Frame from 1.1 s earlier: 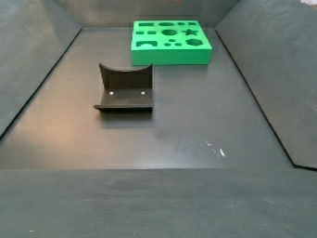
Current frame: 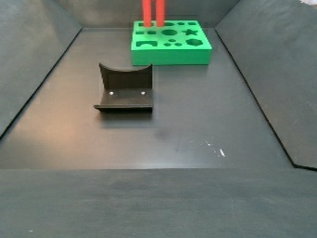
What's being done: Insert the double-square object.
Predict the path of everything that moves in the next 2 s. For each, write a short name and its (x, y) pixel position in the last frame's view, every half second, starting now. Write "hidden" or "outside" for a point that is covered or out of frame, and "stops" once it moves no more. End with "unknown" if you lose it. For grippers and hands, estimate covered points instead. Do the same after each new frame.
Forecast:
red two-pronged double-square peg: (154, 11) (148, 12) (145, 14) (141, 15) (138, 15)

